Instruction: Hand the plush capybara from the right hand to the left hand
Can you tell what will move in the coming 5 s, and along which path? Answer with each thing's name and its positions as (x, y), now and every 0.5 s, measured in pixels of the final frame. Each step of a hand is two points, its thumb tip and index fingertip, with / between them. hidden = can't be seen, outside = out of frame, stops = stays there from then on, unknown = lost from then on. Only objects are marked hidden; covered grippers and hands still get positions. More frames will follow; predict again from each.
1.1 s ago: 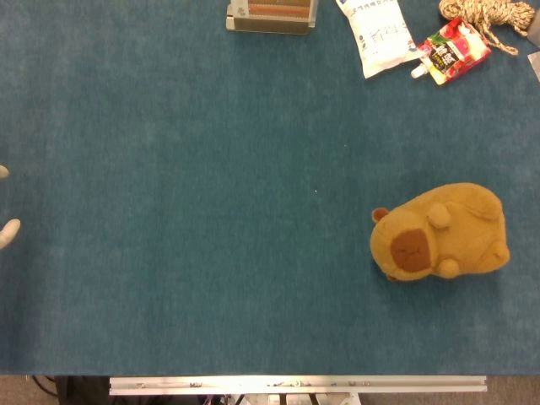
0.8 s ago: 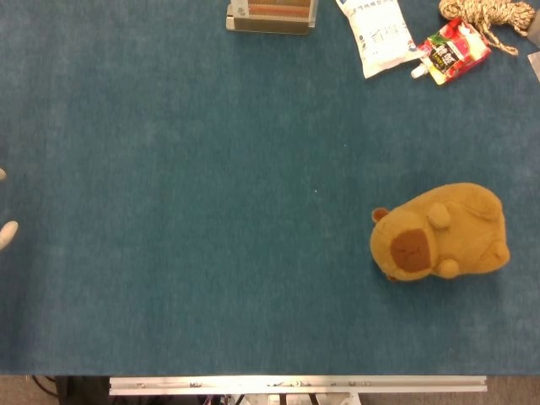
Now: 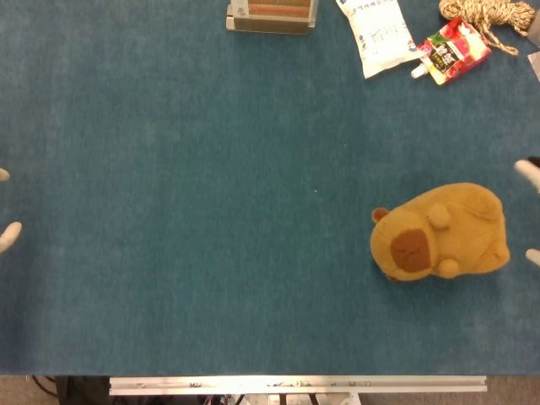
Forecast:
brown plush capybara: (442, 232) (442, 232) (440, 226) (435, 218) (431, 208) (414, 195) (380, 178) (351, 163) (339, 160) (335, 161) (331, 158)
left robot hand: (19, 224)/(8, 176) (19, 227)/(8, 180) (20, 230)/(9, 182) (22, 232)/(11, 185) (23, 232)/(12, 186) (40, 229)/(28, 183) (81, 219)/(69, 169) (136, 212)/(120, 142) (184, 202)/(168, 123) (223, 194)/(214, 116) (251, 219)/(246, 127)
right robot hand: (527, 253)/(516, 165) (502, 273)/(477, 188) (486, 262)/(468, 178) (483, 250)/(467, 178) (478, 243)/(467, 174) (465, 234)/(454, 162) (437, 218)/(424, 143) (412, 204)/(397, 128) (401, 200)/(385, 124) (395, 201)/(380, 125) (393, 199)/(379, 124)

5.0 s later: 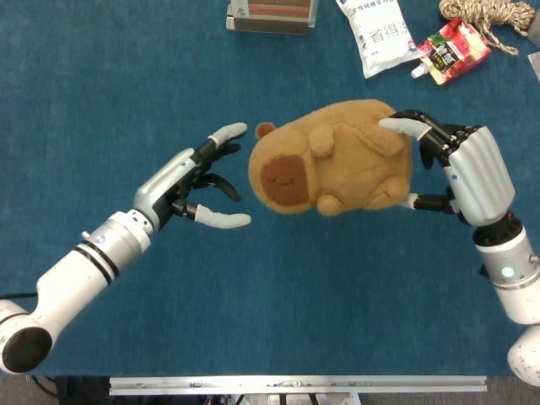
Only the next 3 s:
brown plush capybara: (332, 158) (322, 166) (317, 170) (308, 171) (295, 170) (287, 169) (289, 162)
left robot hand: (250, 219)/(246, 127) (262, 211)/(257, 124) (267, 206)/(264, 123) (265, 195)/(262, 127) (257, 178)/(251, 134) (252, 169)/(245, 128) (252, 167)/(245, 127)
right robot hand: (393, 199)/(380, 123) (384, 204)/(366, 130) (378, 207)/(357, 135) (370, 209)/(351, 140) (360, 210)/(346, 143) (354, 208)/(346, 136) (360, 208)/(364, 126)

